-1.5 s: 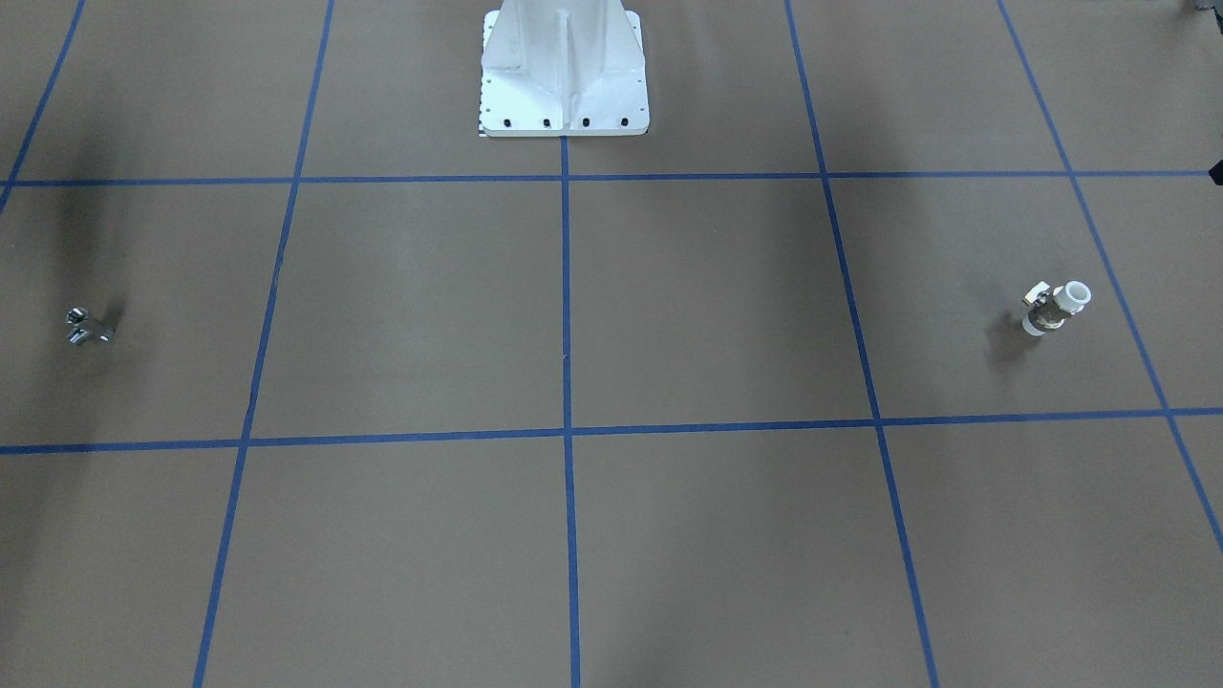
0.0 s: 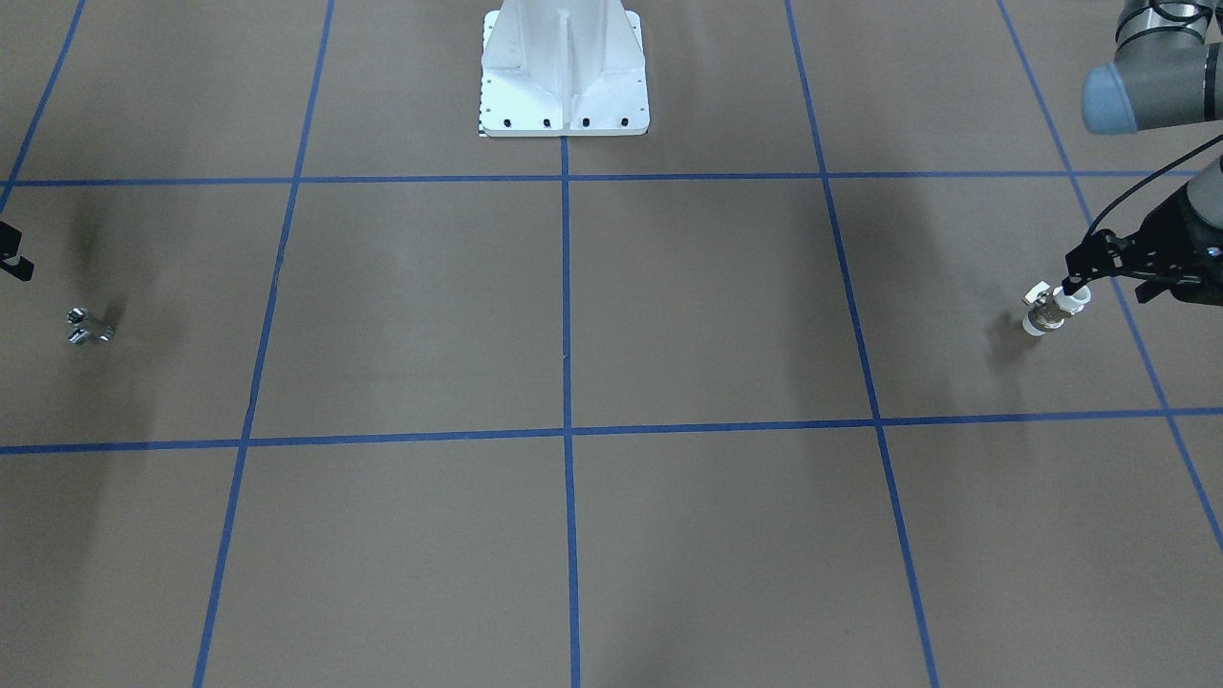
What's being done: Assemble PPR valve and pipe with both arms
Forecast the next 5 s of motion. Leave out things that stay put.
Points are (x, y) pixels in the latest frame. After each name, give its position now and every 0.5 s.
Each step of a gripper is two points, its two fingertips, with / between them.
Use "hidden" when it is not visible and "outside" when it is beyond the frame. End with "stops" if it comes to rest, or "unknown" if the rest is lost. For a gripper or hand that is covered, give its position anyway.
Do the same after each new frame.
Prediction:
white PPR valve: (1055, 308) (1055, 308) (1055, 308) (1049, 308) (1025, 308) (955, 311) (785, 323) (658, 347) (554, 378) stops
robot's left gripper: (1139, 297)/(1070, 289) (1120, 300)/(1051, 291) (1108, 300)/(1049, 292) (1092, 301)/(1058, 297) (1072, 300)/(1046, 298) (995, 304)/(967, 307) (790, 304)/(762, 311) (619, 368)/(590, 376) (572, 366)/(543, 372) (574, 369)/(546, 376) (581, 371)/(553, 378)
robot's right gripper: (31, 270)/outside (39, 273)/outside (44, 274)/outside (48, 275)/outside (52, 279)/outside (54, 281)/outside stops

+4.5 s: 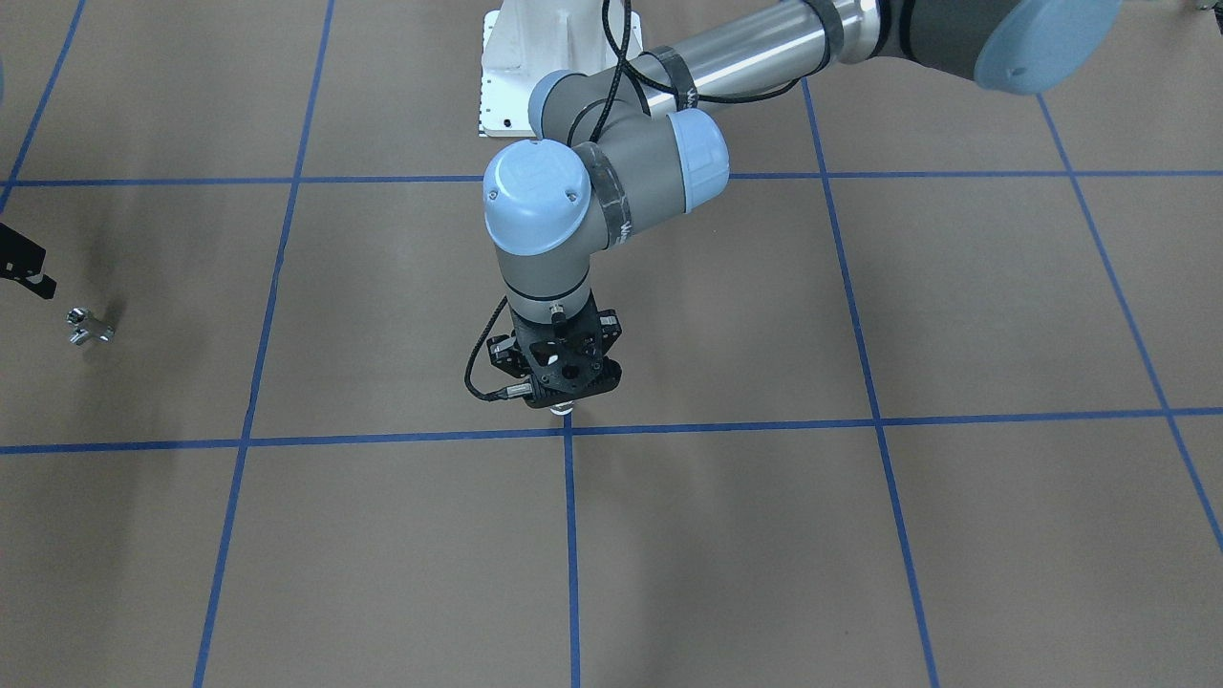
robot's left gripper: (575, 370)/(546, 376) (581, 371)/(553, 378) (579, 368)/(551, 375) (578, 366)/(550, 372) (580, 365)/(553, 371) (586, 360)/(542, 369) (607, 333)/(547, 343) (673, 290)/(612, 295) (683, 282)/(621, 287) stops
robot's right gripper: (53, 288)/outside (53, 289)/outside (53, 290)/outside (53, 290)/outside (53, 291)/outside (55, 290)/outside (51, 288)/outside (79, 298)/(3, 305) (107, 319)/(39, 324) (115, 319)/(54, 324) (99, 312)/(77, 314)

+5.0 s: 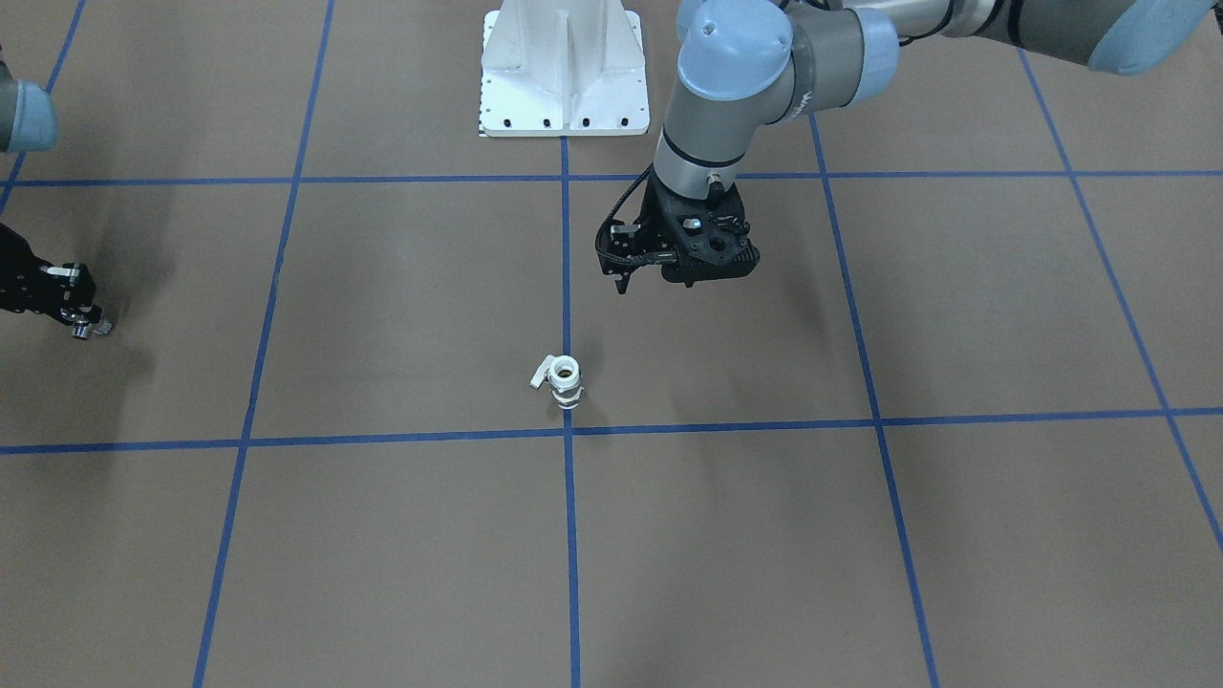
small metal pipe fitting: (88, 327) (142, 341) (195, 355) (328, 355) (482, 353) (550, 353) (559, 355) stops
robot's left gripper: (684, 281)/(623, 287) (691, 280)/(630, 284) (763, 259)/(703, 260) (852, 254)/(791, 252) (915, 256)/(852, 252) stops
robot's right gripper: (99, 314)/(77, 316) (111, 307)/(88, 310) (192, 346)/(166, 346) (371, 348)/(346, 346) (524, 348)/(499, 343) (564, 344)/(539, 339) (570, 350)/(546, 345) (570, 355)/(547, 351) stops

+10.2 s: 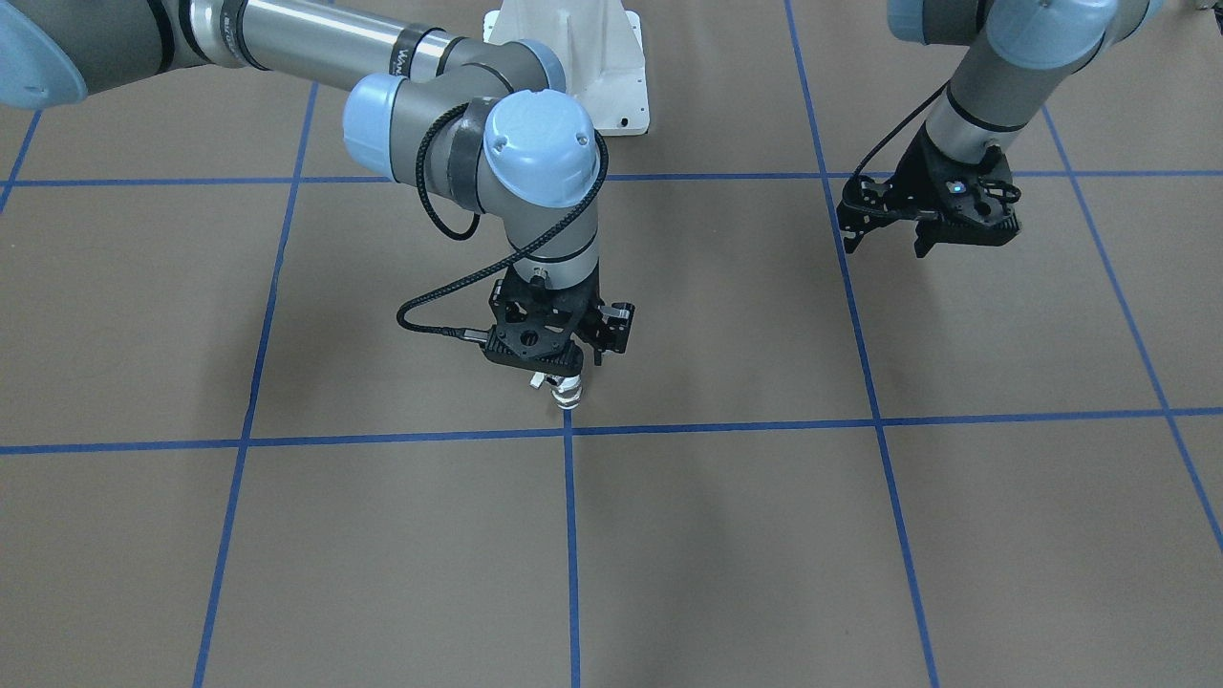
robot's left gripper: (915, 252)/(849, 248) (920, 249)/(855, 244) (1004, 243)/(936, 234) (1162, 237)/(1082, 220) outside/(1150, 226) outside/(1173, 220) outside/(1176, 220) outside/(1176, 222) outside/(1174, 223) outside/(1174, 219) outside/(1171, 212)
robot's right gripper: (590, 357)/(537, 346) (516, 334)/(440, 324) (349, 327)/(269, 324) (131, 320)/(43, 325) outside outside outside outside stops

